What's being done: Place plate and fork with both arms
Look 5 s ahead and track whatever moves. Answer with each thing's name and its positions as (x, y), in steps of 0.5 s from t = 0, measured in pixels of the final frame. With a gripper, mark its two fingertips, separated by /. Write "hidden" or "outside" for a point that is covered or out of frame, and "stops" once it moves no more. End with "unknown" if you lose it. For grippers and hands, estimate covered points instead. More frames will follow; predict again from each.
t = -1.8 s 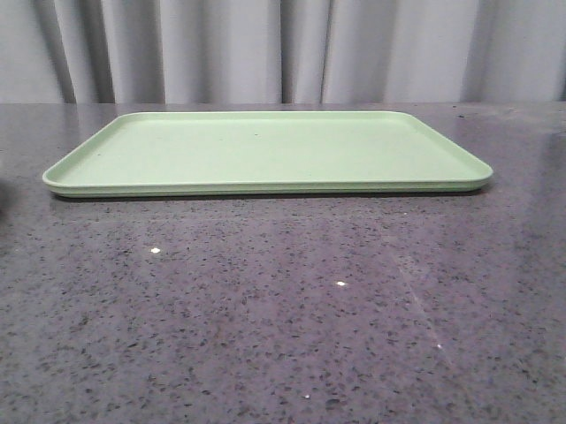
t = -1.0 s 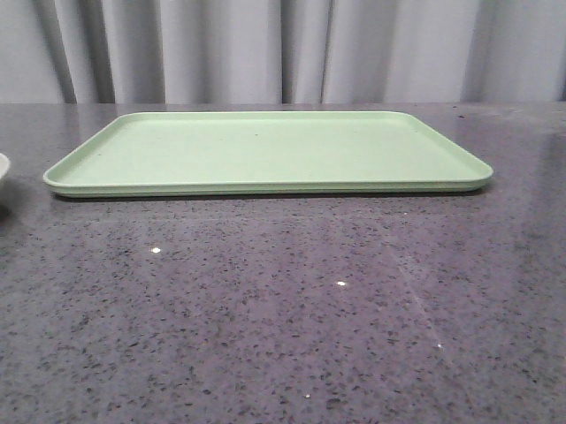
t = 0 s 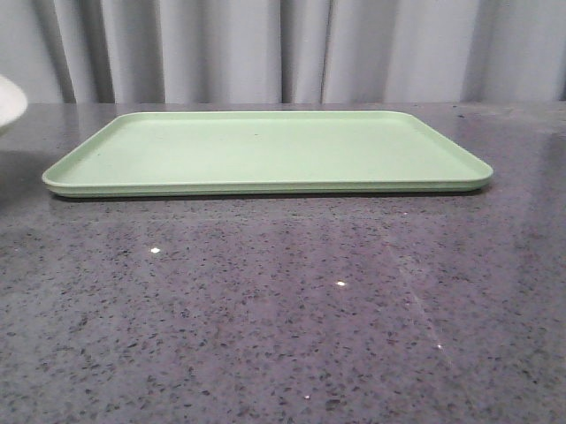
pale pink plate: (11, 103) (113, 95) (215, 86) (248, 131) (248, 141) stops
yellow plastic fork: hidden hidden (258, 86) (284, 128) (284, 136) stops
light blue spoon: hidden hidden (224, 83) (251, 127) (251, 136) stops
robot's left gripper: outside outside (132, 91)/(134, 89) (169, 143)/(172, 141) (163, 146)/(179, 137) (141, 95)/(170, 79) outside outside stops
robot's right gripper: outside outside outside outside outside outside outside outside outside (318, 67)/(372, 71) (296, 141)/(347, 143)

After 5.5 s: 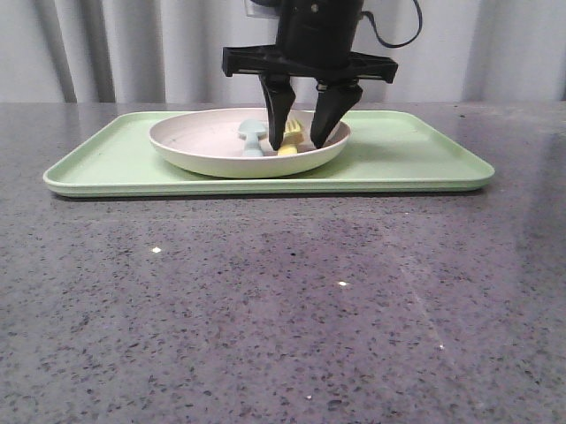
yellow plastic fork: (289, 139) (300, 135) (298, 65) (359, 21) (402, 97) (409, 125) (386, 160) stops
robot's right gripper: (297, 160)/(333, 161) (309, 161)/(317, 161) (306, 92)/(314, 93) (365, 47)/(373, 48) (417, 123)/(425, 123) (417, 153)/(425, 153) (402, 151)/(430, 153) (419, 93)/(448, 97) (500, 50)/(533, 58) outside outside

